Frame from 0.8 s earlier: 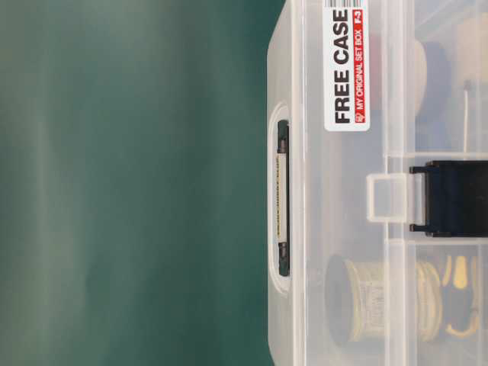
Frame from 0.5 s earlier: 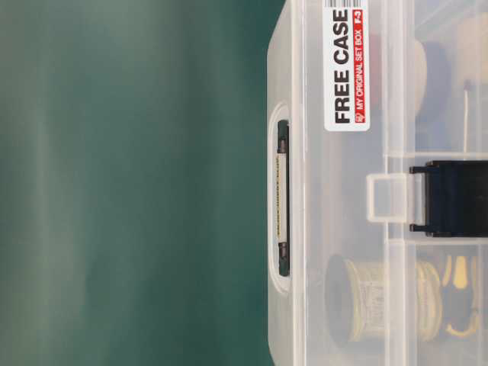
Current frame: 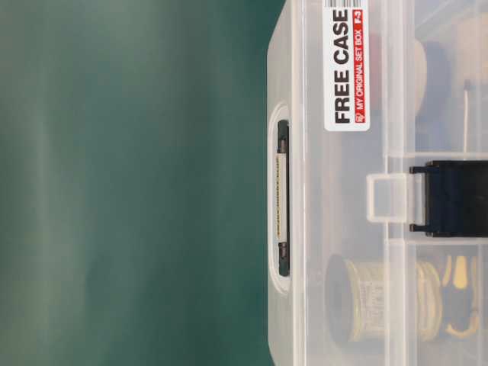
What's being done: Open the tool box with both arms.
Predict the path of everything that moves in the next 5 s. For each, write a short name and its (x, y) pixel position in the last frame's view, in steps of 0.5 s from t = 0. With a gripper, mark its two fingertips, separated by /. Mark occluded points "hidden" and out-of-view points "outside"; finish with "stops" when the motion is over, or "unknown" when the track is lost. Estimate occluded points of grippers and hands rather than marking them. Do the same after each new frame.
translucent plastic toolbox lid: (334, 188) (334, 188) (334, 187) (335, 187) (321, 186) (289, 186) (255, 186) (238, 188) (236, 190) (238, 189) (243, 191)
left gripper: outside outside outside outside outside outside outside outside (206, 362)/(214, 361) (207, 353)/(216, 352) (216, 343)/(224, 343)
right gripper: outside outside outside outside outside outside outside outside (212, 15)/(219, 14) (212, 29)/(219, 27) (226, 39)/(233, 37)

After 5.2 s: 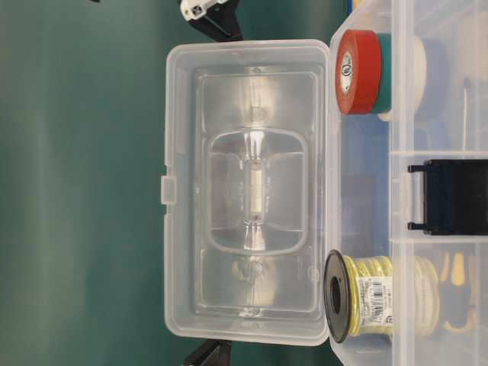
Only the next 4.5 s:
translucent plastic toolbox lid: (246, 192) (265, 193) stops
left gripper: (222, 340)/(230, 341) (232, 345)/(240, 348) outside outside outside outside outside outside outside outside
right gripper: (235, 43)/(242, 41) (240, 36)/(247, 33) (239, 19)/(246, 16) (239, 5)/(246, 2) outside outside outside outside outside outside

